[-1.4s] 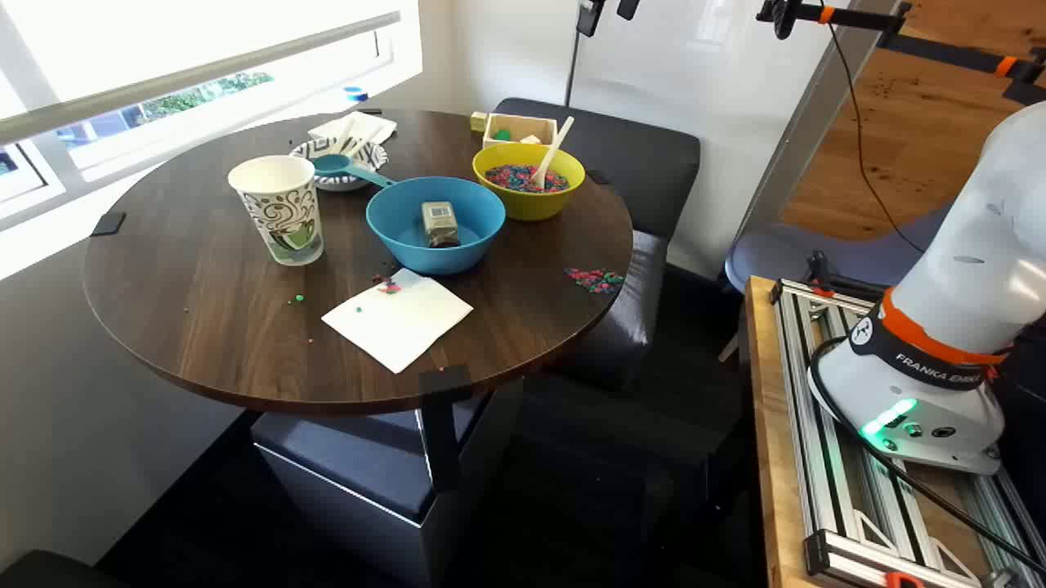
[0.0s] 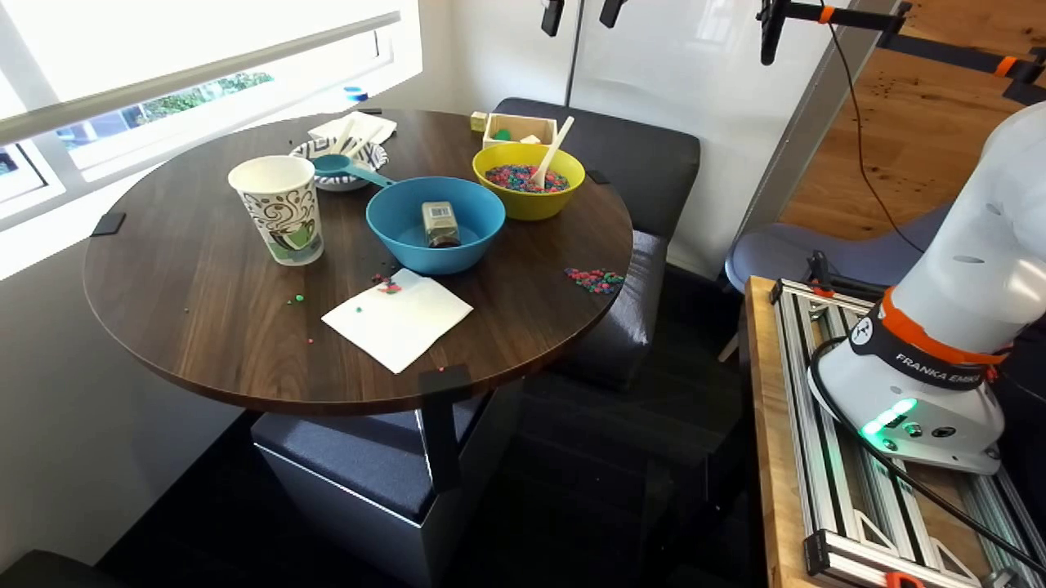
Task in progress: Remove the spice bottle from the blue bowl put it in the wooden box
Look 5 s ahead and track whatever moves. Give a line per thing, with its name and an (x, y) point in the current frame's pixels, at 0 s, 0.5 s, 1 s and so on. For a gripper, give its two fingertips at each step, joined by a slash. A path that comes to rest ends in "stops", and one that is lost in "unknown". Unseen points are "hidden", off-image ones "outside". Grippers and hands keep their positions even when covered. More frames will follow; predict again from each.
gripper: (602, 24)/(550, 33) (589, 34)/(531, 42) (593, 71)/(523, 86) (574, 92)/(499, 109) (506, 127)/(437, 131) (503, 128)/(434, 131) (503, 131)/(436, 134) (488, 128)/(420, 125) (492, 167)/(427, 170) (474, 189)/(411, 196) (467, 206)/(412, 216)

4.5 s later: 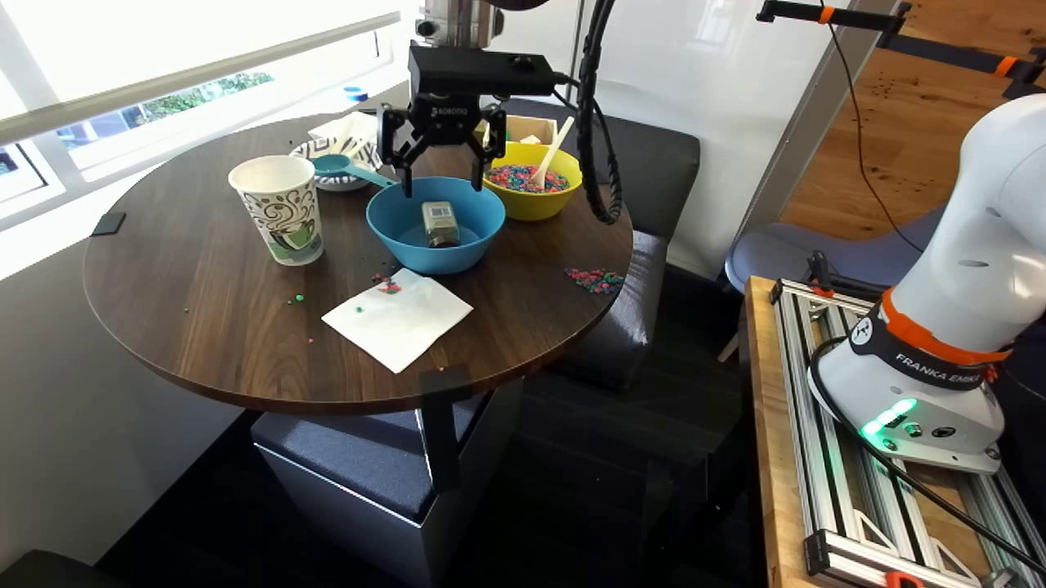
spice bottle with dark red cap: (440, 225) (440, 225) (439, 225) (437, 215) (433, 165) (474, 68) (492, 65) (529, 53) (539, 85) (537, 116) (532, 124)
gripper: (475, 188)/(412, 195) (467, 205)/(412, 215) (473, 219)/(422, 230) (450, 225)/(419, 231) (444, 159)/(410, 161) (487, 68)/(455, 59) (509, 65)/(479, 55) (545, 55)/(520, 44) (555, 90)/(531, 83) (551, 117)/(527, 112) (549, 123)/(520, 118)

